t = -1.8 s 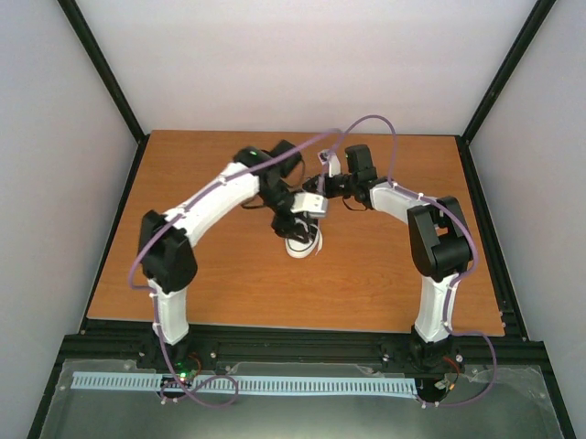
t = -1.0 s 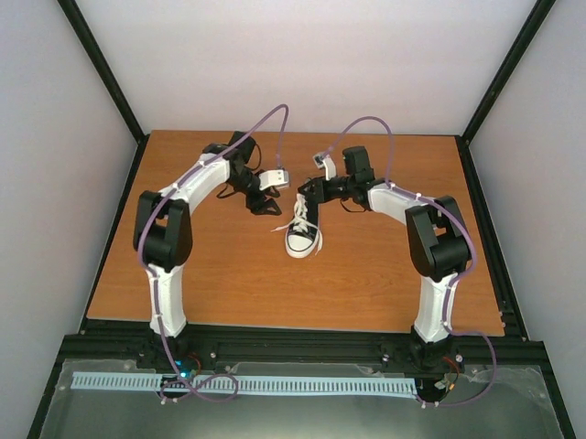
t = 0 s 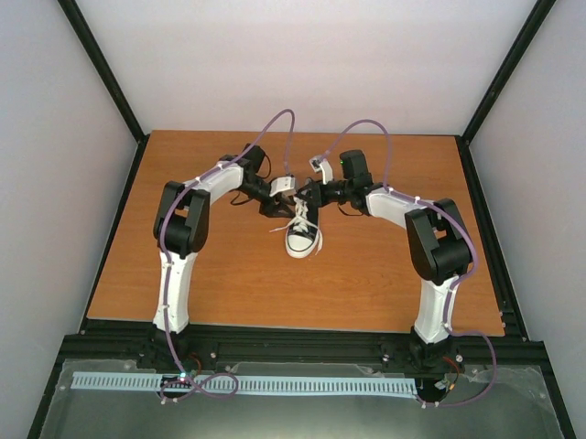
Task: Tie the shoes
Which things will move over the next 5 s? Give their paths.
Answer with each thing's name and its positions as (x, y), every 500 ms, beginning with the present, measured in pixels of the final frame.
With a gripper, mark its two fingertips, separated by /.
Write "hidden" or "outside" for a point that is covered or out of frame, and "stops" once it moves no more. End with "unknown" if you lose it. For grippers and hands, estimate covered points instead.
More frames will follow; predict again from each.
robot's left gripper: (296, 205)/(295, 217) (300, 200)/(299, 211) (302, 202)/(301, 213) (303, 206)/(303, 206) stops
robot's right gripper: (295, 194)/(295, 194) (295, 194)/(295, 194) (295, 194)/(295, 194) (296, 194)/(302, 191) (310, 211)/(317, 208) (305, 216)/(313, 213) (309, 217)/(311, 216) (312, 220)/(312, 220) (318, 222)/(318, 222) (327, 226)/(327, 226) (314, 212)/(319, 210)

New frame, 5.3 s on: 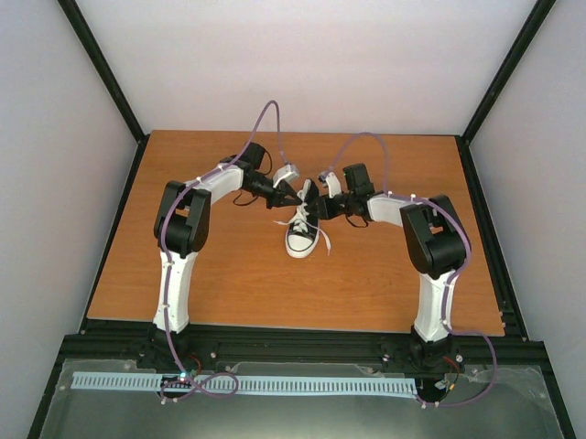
robot's left gripper: (301, 202)/(301, 203) (299, 200)/(299, 205) (297, 196)/(293, 214) (305, 196)/(300, 213) (305, 203)/(304, 209) (306, 203)/(306, 203) stops
robot's right gripper: (306, 209)/(312, 206) (307, 208)/(308, 208) (306, 207)/(306, 207) (306, 207)/(306, 207) (305, 208)/(305, 208) (305, 211)/(308, 208) (314, 199)/(316, 198) (306, 201)/(308, 200) stops

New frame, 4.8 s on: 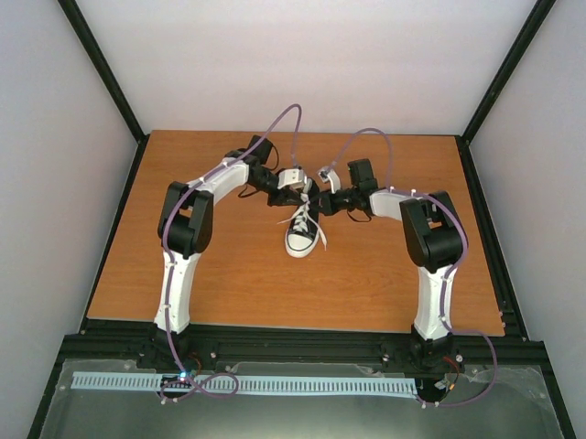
robot's left gripper: (303, 196)/(302, 204) (306, 192)/(304, 204) (308, 197)/(308, 197) (303, 196)/(303, 196) (300, 197)/(300, 197) (291, 205)/(291, 205) (284, 208)/(284, 208) (283, 203)/(283, 203) (286, 185)/(286, 185) stops
robot's right gripper: (306, 204)/(306, 204) (307, 206)/(308, 205) (309, 205)/(309, 205) (312, 204)/(313, 204) (314, 204)/(315, 204) (322, 209)/(322, 209) (325, 221)/(325, 220) (325, 220)/(325, 220) (316, 229)/(317, 229) (321, 231)/(322, 231) (323, 235)/(324, 235)

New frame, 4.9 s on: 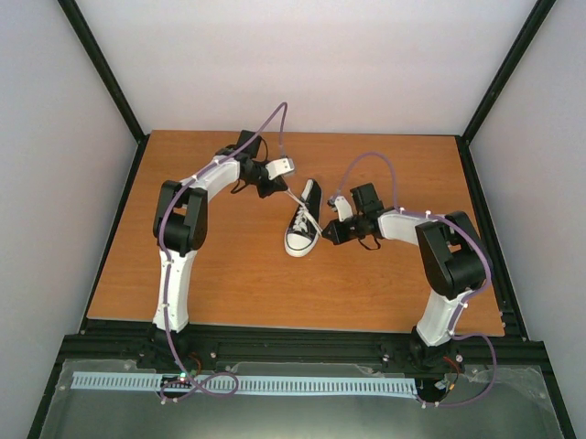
robot's left gripper: (285, 188)/(285, 188) (283, 192)/(283, 192) (282, 198)/(282, 198) (273, 215)/(273, 215) (274, 209)/(274, 218) (272, 212)/(273, 225) (288, 221)/(288, 234) (290, 225)/(289, 238) (290, 225)/(289, 238) (298, 227)/(297, 245) (308, 211)/(305, 225)
robot's right gripper: (323, 235)/(323, 235) (324, 236)/(324, 236) (327, 234)/(328, 234) (334, 222)/(335, 222) (331, 221)/(335, 221) (324, 213)/(332, 210) (309, 217)/(316, 214) (311, 221)/(311, 221) (316, 231)/(316, 230) (312, 232)/(312, 232) (311, 228)/(311, 228)

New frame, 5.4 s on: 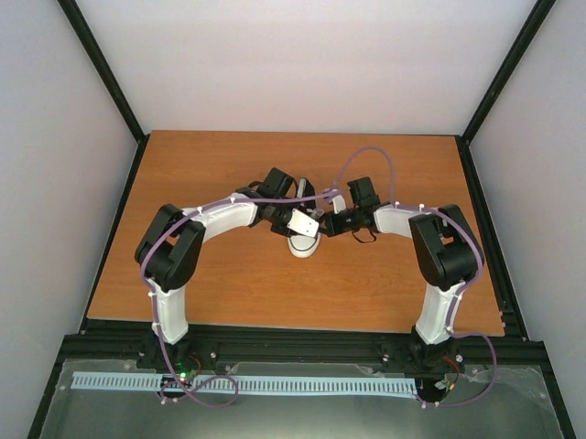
robot's left gripper: (308, 220)/(304, 231) (304, 227)/(304, 227) (296, 225)/(296, 225) (278, 231)/(278, 231) (275, 236)/(275, 236) (289, 208)/(286, 227) (308, 197)/(316, 216) (309, 192)/(317, 209) (313, 203)/(313, 203) (299, 200)/(299, 200) (281, 207)/(281, 207)
robot's right gripper: (313, 227)/(313, 227) (312, 227)/(312, 227) (314, 233)/(315, 233) (317, 240)/(317, 239) (317, 244)/(319, 244) (325, 220)/(334, 219) (319, 209)/(326, 210) (313, 211)/(319, 211) (316, 215)/(317, 215) (319, 221)/(319, 221) (321, 223)/(321, 223)

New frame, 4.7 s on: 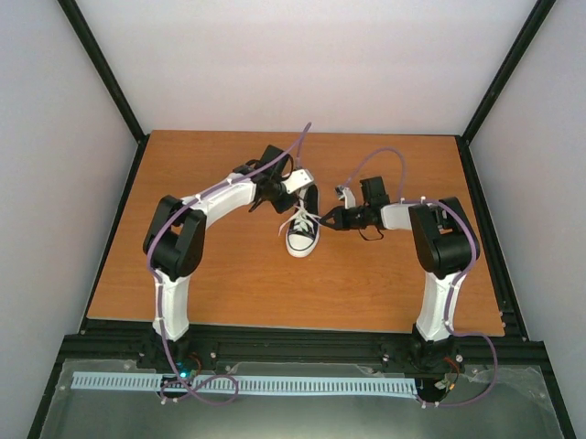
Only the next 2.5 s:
robot's left gripper: (292, 198)/(292, 198) (280, 210)/(280, 210) (279, 210)/(279, 210) (272, 202)/(284, 217) (233, 212)/(256, 235) (160, 212)/(197, 218)
robot's right gripper: (320, 222)/(320, 222) (321, 223)/(321, 223) (322, 225)/(323, 225) (322, 216)/(330, 216) (371, 193)/(400, 197) (404, 216)/(437, 227)

